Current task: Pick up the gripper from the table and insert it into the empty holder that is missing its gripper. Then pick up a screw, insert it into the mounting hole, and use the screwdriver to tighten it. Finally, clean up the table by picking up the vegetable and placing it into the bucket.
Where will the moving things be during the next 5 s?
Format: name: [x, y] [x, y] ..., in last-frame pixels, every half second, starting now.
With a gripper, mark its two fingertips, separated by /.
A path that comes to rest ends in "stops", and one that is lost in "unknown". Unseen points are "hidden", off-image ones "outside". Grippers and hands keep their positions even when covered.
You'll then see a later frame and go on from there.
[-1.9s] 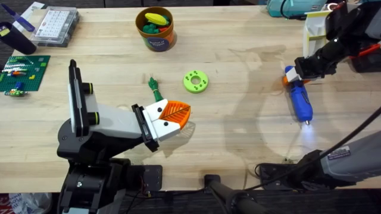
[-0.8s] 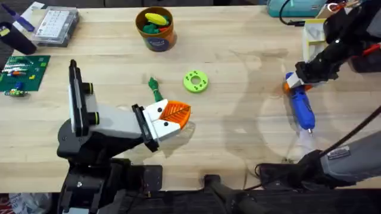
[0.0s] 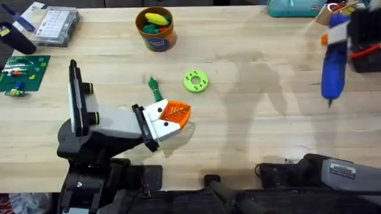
blue electric screwdriver: [335, 58] [335, 29] [318, 5] [267, 1] [226, 1] [183, 7] [149, 17] [140, 24] [135, 31] [129, 39] [127, 44]
robot's right gripper: [329, 41]/[330, 41] outside outside outside outside outside outside outside outside [91, 12]/[92, 10] [96, 22]/[97, 21]

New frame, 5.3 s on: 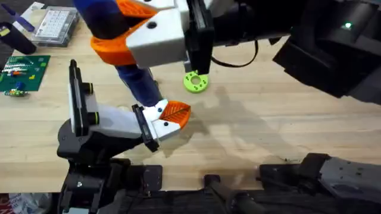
blue electric screwdriver: [125, 48] [125, 49] [125, 50] [126, 53] [127, 55] [129, 55] [131, 55] [130, 52] [125, 36] [141, 23] [171, 29]
robot's right gripper: [89, 33]/[90, 31] [95, 39]/[95, 38] [96, 40]/[96, 39] [97, 44]/[97, 42] [100, 47]/[100, 46] [103, 47]/[103, 45] [106, 48]/[106, 46] [108, 47]/[108, 46] [93, 5]/[93, 3] outside [155, 2]/[156, 1]

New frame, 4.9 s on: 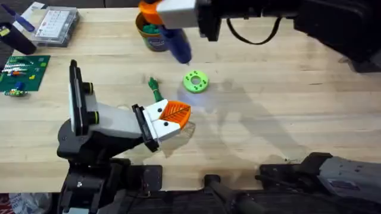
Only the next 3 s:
blue electric screwdriver: [167, 28] [189, 31] [211, 34] [219, 40] [224, 45] hidden hidden
robot's right gripper: outside [179, 3]/[179, 2] [198, 29]/[198, 28] [212, 39]/[212, 39] [217, 47]/[217, 46] [217, 51]/[217, 37] [217, 52]/[218, 27]

